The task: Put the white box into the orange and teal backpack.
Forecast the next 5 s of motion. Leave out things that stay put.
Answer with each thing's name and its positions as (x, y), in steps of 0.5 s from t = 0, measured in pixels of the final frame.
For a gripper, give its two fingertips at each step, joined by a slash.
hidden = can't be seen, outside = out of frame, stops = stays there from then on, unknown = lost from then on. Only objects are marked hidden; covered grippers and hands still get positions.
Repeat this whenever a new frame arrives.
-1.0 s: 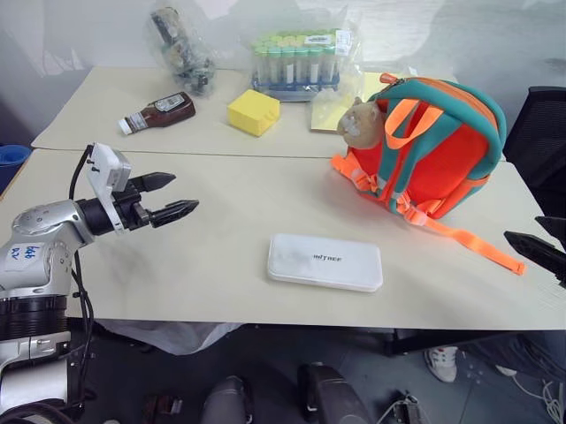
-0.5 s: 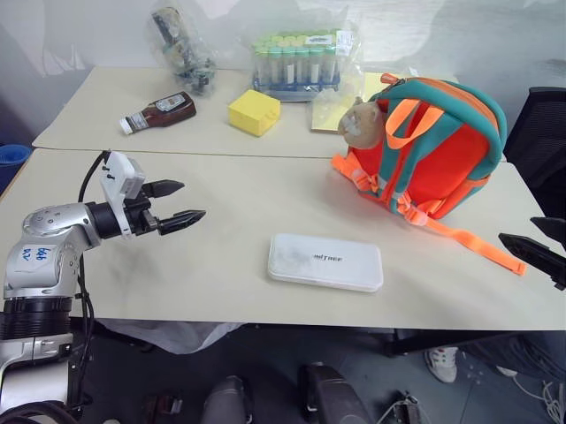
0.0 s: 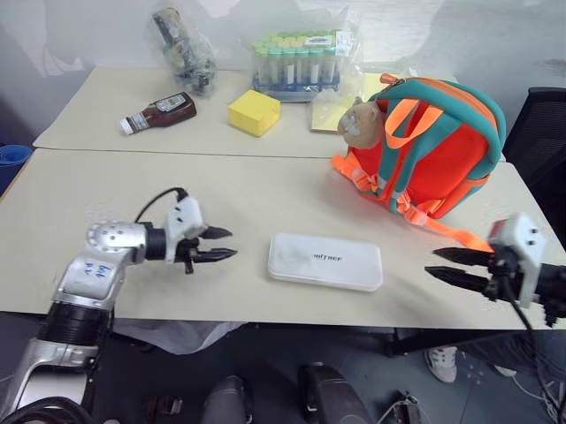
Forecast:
white box: (325, 262) (325, 262) (332, 258) (335, 258) (338, 259) (332, 254) (327, 238) (250, 170) (238, 138) (223, 101) (260, 115)
orange and teal backpack: (427, 148) (427, 148) (427, 148) (427, 148) (427, 148) (427, 148) (427, 148) (427, 148) (415, 163) (401, 183) (398, 208)
beige plush zipper charm: (362, 125) (362, 125) (362, 125) (362, 125) (362, 125) (362, 125) (362, 125) (362, 125) (347, 149) (328, 180) (339, 216)
left gripper: (233, 233)/(238, 252) (263, 256)/(264, 258) (275, 258)/(275, 261) (266, 258)/(268, 259) (290, 261)/(296, 258) (309, 261)/(316, 256) (301, 242)/(307, 239) (227, 186)/(233, 180) (217, 162)/(222, 154) (205, 131)/(208, 122) (218, 144)/(225, 140)
right gripper: (424, 268)/(432, 252) (393, 266)/(394, 264) (386, 256)/(386, 254) (390, 267)/(391, 264) (392, 267)/(393, 264) (386, 266)/(387, 263) (386, 254)/(387, 251) (373, 175)/(409, 167) (365, 181)/(398, 174) (359, 209)/(384, 188) (393, 246)/(411, 223)

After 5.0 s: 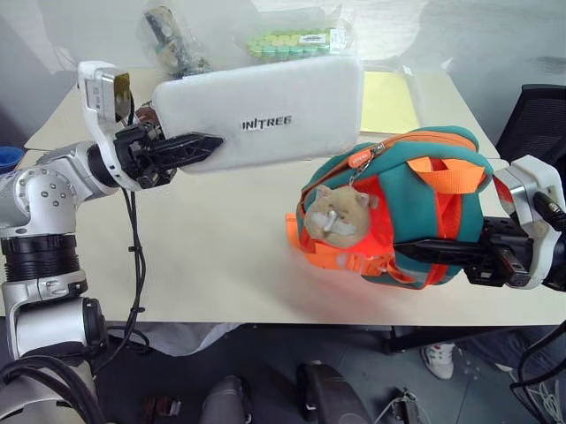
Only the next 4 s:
white box: (260, 115) (296, 164) (302, 173) (318, 184) hidden hidden hidden hidden hidden
orange and teal backpack: (398, 208) (403, 208) (402, 207) (402, 208) (395, 204) (393, 202) (392, 202) (388, 203) (383, 202)
beige plush zipper charm: (339, 216) (343, 218) (332, 217) (332, 216) (323, 215) (323, 212) (311, 205) (283, 194) (256, 213)
left gripper: (218, 144)/(225, 140) (259, 169)/(263, 183) (272, 169)/(270, 188) (294, 172)/(286, 194) (322, 172)/(305, 202) (317, 170)/(311, 212) (316, 180)/(305, 226) (282, 181)/(276, 210) (254, 207)/(250, 220)
right gripper: (393, 246)/(411, 223) (393, 241)/(411, 220) (387, 244)/(408, 221) (383, 245)/(405, 223) (371, 240)/(394, 220) (367, 237)/(390, 218) (368, 237)/(391, 218) (370, 240)/(393, 222) (371, 243)/(395, 225)

